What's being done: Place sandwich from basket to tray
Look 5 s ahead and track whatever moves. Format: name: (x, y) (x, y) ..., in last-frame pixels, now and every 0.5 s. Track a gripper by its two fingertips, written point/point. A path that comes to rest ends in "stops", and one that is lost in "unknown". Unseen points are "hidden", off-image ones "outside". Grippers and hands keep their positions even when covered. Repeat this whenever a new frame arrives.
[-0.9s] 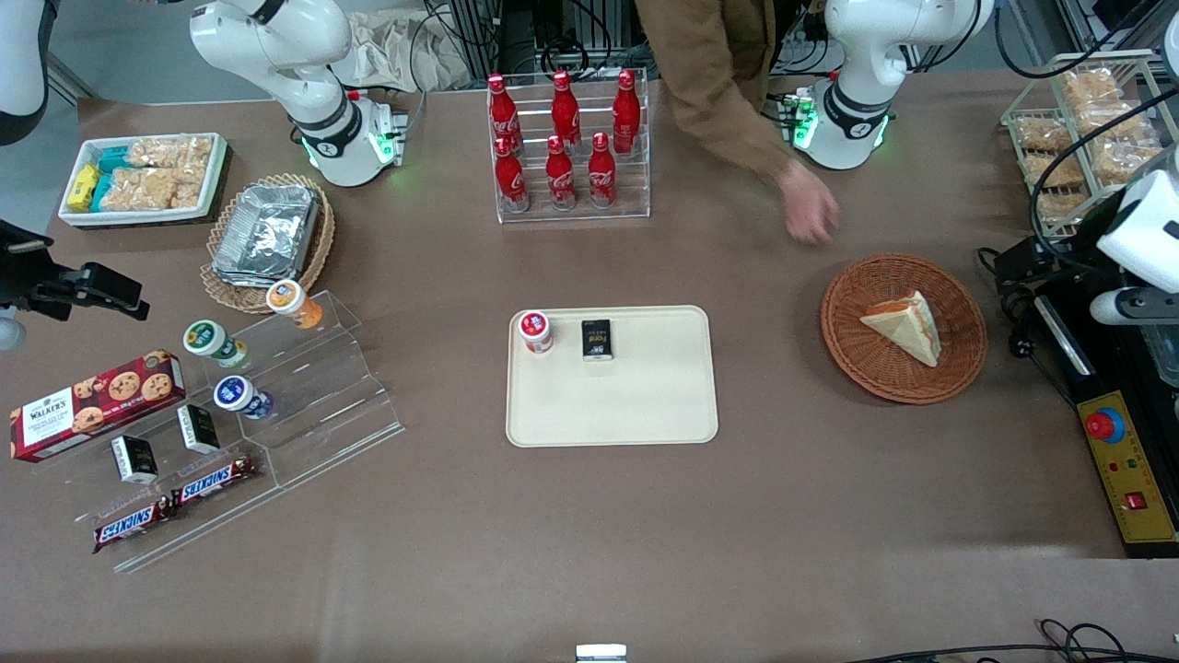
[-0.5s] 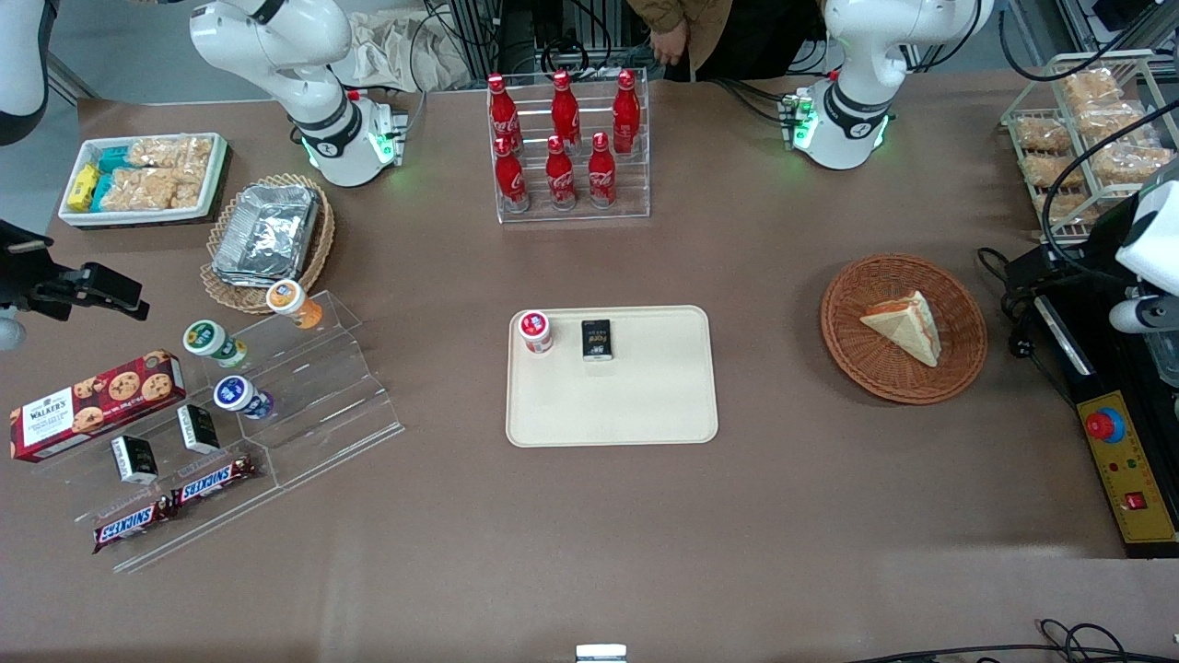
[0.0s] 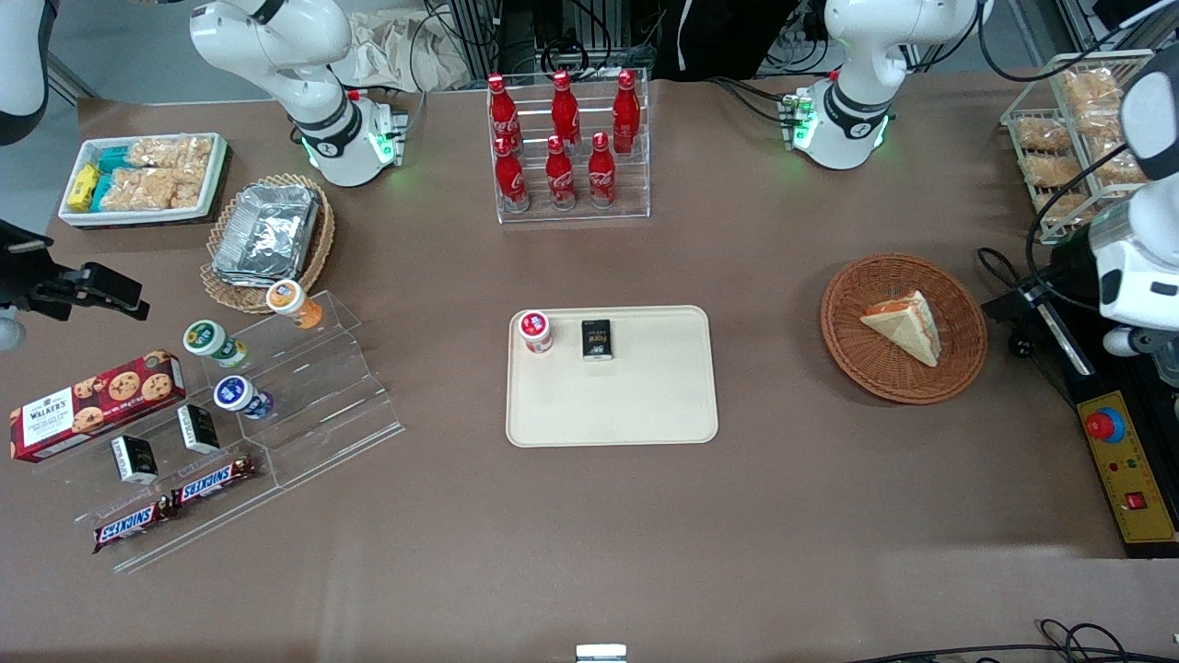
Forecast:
triangular sandwich: (905, 326) (905, 326) (905, 326) (906, 326) (912, 323) (916, 314) (857, 313) (753, 343) (700, 367) (695, 374) (695, 376)
gripper: (989, 313)/(1043, 279) (948, 322)/(978, 282) (921, 323)/(943, 284) (910, 324)/(928, 291) (914, 320)/(921, 306) (930, 302)/(938, 295) (852, 289)/(864, 285) (748, 316)/(760, 314) (699, 348)/(710, 347) (691, 362)/(712, 361) (667, 376)/(718, 368)

